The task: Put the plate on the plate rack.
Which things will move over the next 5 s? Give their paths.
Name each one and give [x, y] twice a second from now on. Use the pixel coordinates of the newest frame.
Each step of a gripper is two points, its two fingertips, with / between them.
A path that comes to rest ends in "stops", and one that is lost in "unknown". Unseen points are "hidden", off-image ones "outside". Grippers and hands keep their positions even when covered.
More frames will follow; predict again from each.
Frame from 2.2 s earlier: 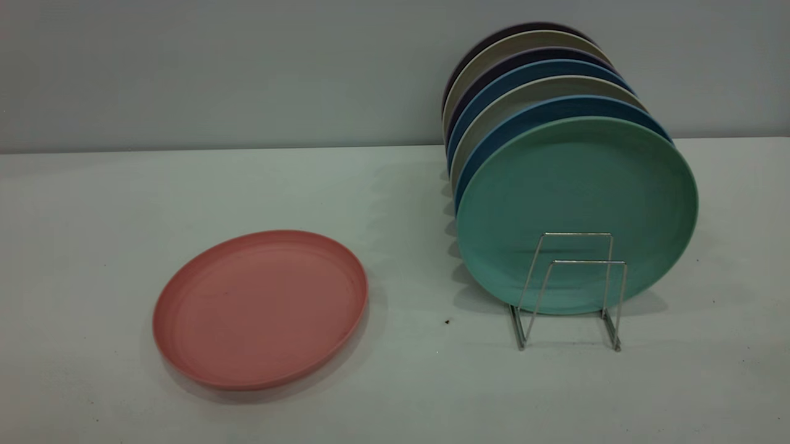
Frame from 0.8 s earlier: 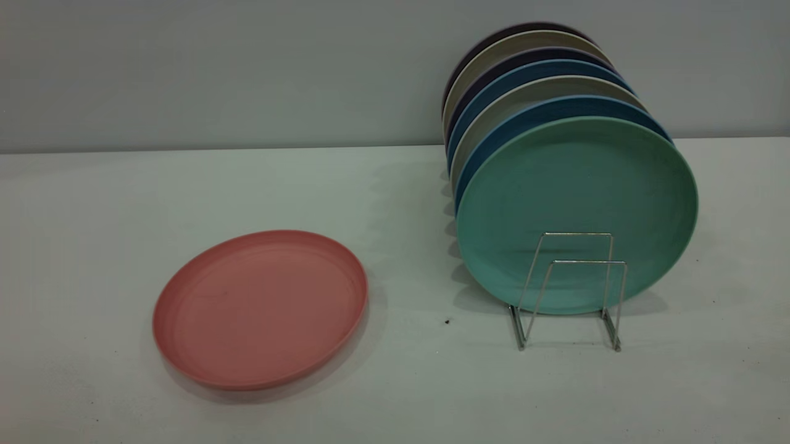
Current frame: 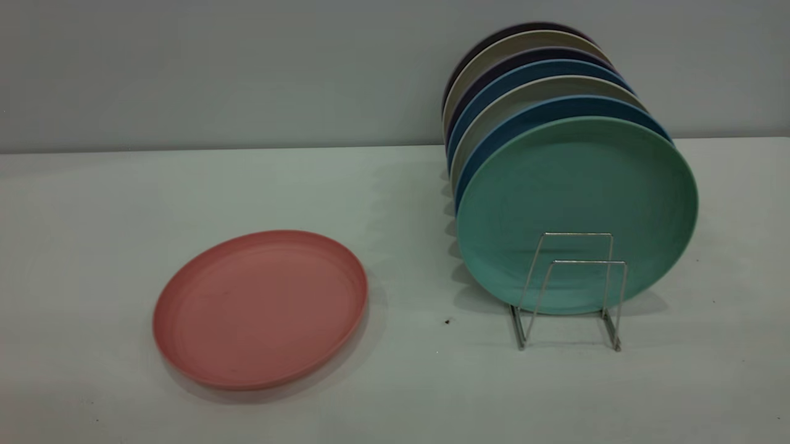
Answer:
pink plate: [260, 310] [260, 310] [260, 310] [260, 310] [260, 310] [260, 310] [261, 310] [261, 310] [262, 310] [258, 302] [285, 258]
robot's left gripper: outside outside [29, 216]/[58, 198] [71, 265]/[98, 249] [113, 281]/[140, 268] [129, 289]/[157, 279] [157, 297]/[184, 289] [158, 295]/[186, 288] [163, 321]/[184, 315] [172, 306]/[174, 305] [181, 229]/[182, 229]
robot's right gripper: outside outside outside outside outside outside [784, 212]/outside [783, 212]/outside [783, 211]/outside [782, 211]/outside [763, 150]/[783, 158]

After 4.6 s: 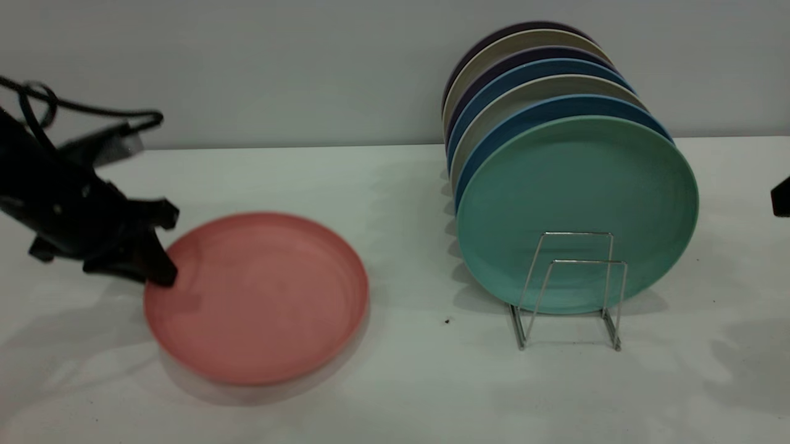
pink plate: [257, 298] [296, 242] [366, 198] [446, 195] [468, 192] [476, 187] [490, 184] [505, 189] [529, 187] [604, 171] [627, 150]
robot's left gripper: [170, 282]/[172, 282] [199, 210]/[201, 210] [272, 158]/[273, 158] [340, 156]/[341, 156] [358, 152]/[359, 151] [358, 151]/[359, 151] [369, 152]/[370, 152] [372, 152]/[374, 152] [362, 129]/[388, 120] [343, 121]/[376, 110] [300, 104]/[329, 85]
robot's right gripper: [778, 208]/outside [752, 141]/[770, 150] [724, 132]/[736, 146] [717, 126]/[736, 150] [630, 165]/[652, 187] [588, 180]/[610, 201] [566, 185]/[591, 202] [570, 208]/[576, 212] [604, 188]/[610, 188] [684, 153]/[689, 149] [711, 101]/[715, 93]

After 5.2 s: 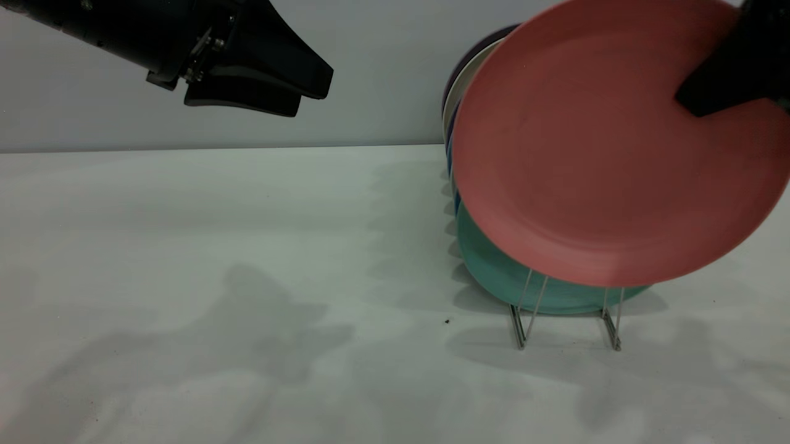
pink plate: [623, 138] [638, 119] [638, 112] [637, 106] [627, 132] [599, 178] [585, 206] [589, 244] stops
robot's left gripper: [301, 102]/[330, 83] [299, 79]/[327, 58] [299, 77]/[327, 56] [300, 75]/[329, 53] [302, 72]/[330, 50] [303, 68]/[331, 46] [303, 68]/[331, 45] [303, 67]/[331, 45] [304, 67]/[332, 44] outside outside
robot's right gripper: [688, 100]/[692, 91] [697, 69]/[699, 59] [695, 49]/[697, 38] [689, 60]/[691, 49] [678, 86]/[679, 76] [638, 138]/[639, 128] [626, 163]/[627, 154] [625, 187]/[626, 159] [634, 148]/[635, 109] outside outside

